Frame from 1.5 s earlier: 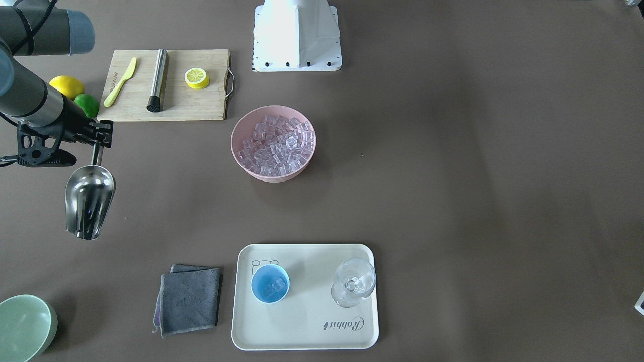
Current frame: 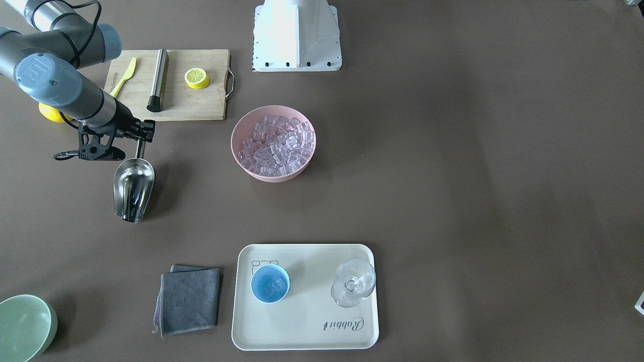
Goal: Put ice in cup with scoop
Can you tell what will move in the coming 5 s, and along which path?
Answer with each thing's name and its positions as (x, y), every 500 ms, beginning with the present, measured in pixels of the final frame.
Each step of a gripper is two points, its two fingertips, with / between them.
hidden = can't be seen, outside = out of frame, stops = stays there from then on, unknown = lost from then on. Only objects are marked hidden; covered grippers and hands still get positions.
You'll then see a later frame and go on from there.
robot's right gripper: (151, 139)/(143, 139) (153, 138)/(145, 138) (163, 135)/(136, 136) (163, 134)/(129, 136) (110, 142)/(72, 147) (2, 141)/outside outside outside stops

